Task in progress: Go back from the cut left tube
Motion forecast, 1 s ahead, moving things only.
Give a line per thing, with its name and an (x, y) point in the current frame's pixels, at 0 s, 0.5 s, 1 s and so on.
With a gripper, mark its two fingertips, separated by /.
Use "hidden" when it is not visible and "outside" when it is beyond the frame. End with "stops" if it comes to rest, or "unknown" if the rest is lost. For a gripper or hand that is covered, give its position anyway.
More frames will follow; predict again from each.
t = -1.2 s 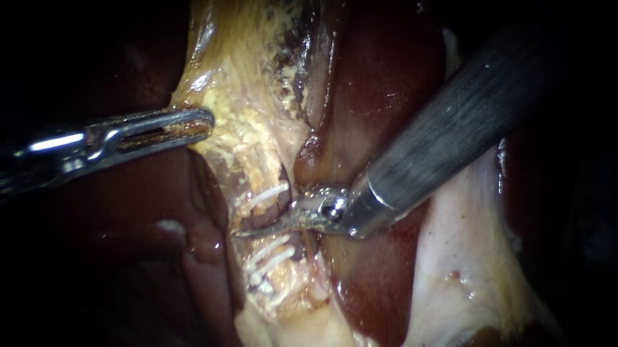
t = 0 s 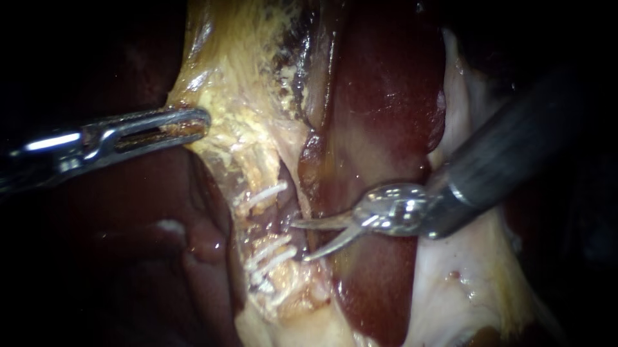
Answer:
yellowish gallbladder with clipped duct: (252, 93) (251, 93) (269, 91)
left gripper: (209, 116)/(207, 130) (207, 115)/(206, 129) (243, 110)/(243, 124)
right gripper: (290, 225)/(303, 259) (351, 178)/(368, 228) (362, 174)/(378, 227)

